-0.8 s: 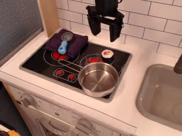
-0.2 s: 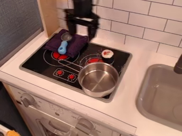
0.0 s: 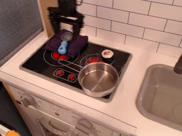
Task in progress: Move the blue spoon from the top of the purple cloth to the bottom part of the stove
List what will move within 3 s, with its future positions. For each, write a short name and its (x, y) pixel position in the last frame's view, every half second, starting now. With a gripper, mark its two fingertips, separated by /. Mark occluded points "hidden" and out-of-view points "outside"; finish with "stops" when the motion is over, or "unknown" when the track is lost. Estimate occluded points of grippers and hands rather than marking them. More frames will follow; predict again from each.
blue-handled spoon: (65, 43) (65, 43) (64, 43) (60, 44) (49, 50) (43, 58) (42, 64)
black robot gripper: (57, 33)/(75, 39) (52, 43)/(71, 48) (51, 49)/(67, 54) (54, 48)/(62, 51) (42, 54)/(51, 56) (34, 61)/(45, 63) (29, 58)/(45, 60)

